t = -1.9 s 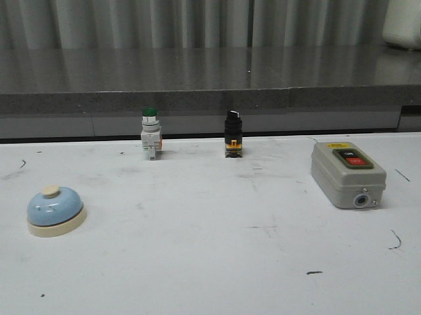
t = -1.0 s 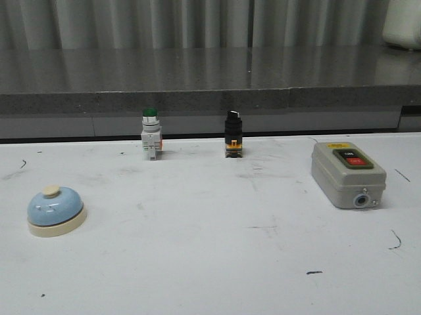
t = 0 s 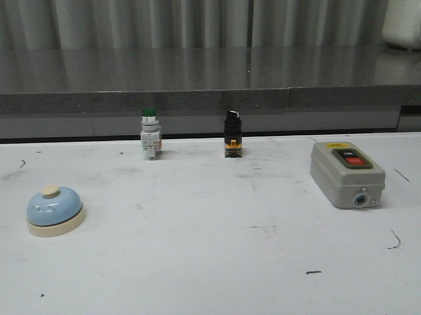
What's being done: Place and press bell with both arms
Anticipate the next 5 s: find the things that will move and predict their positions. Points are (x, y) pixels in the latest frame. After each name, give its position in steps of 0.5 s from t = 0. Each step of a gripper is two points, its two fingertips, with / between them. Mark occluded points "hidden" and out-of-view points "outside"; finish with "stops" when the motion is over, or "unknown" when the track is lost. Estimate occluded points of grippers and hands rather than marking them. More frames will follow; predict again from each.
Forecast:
blue bell with cream base: (56, 211) (56, 211) (56, 211) (56, 211) (56, 211) (55, 212) (70, 197) (142, 176) (181, 177) (187, 187) (187, 187)
robot's left gripper: outside outside outside outside/(25, 115) (28, 194)/(82, 201) (33, 228)/(85, 237) (43, 225)/(76, 231) (144, 165)/(173, 173) (173, 193)/(201, 204) (170, 178)/(209, 190) (64, 127)/(75, 128)

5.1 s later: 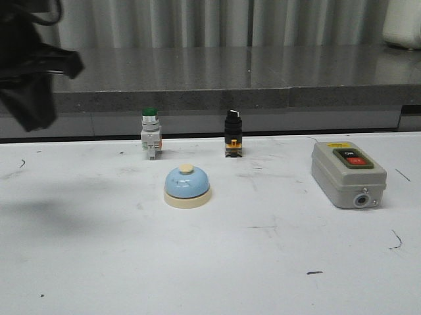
robot's left gripper: (38, 128)/(44, 128) outside outside stops
robot's right gripper: outside outside outside outside (393, 58)/(393, 58) (214, 116)/(214, 116) (181, 139)/(181, 139) (182, 147)/(182, 147) (219, 43)/(219, 43) outside outside

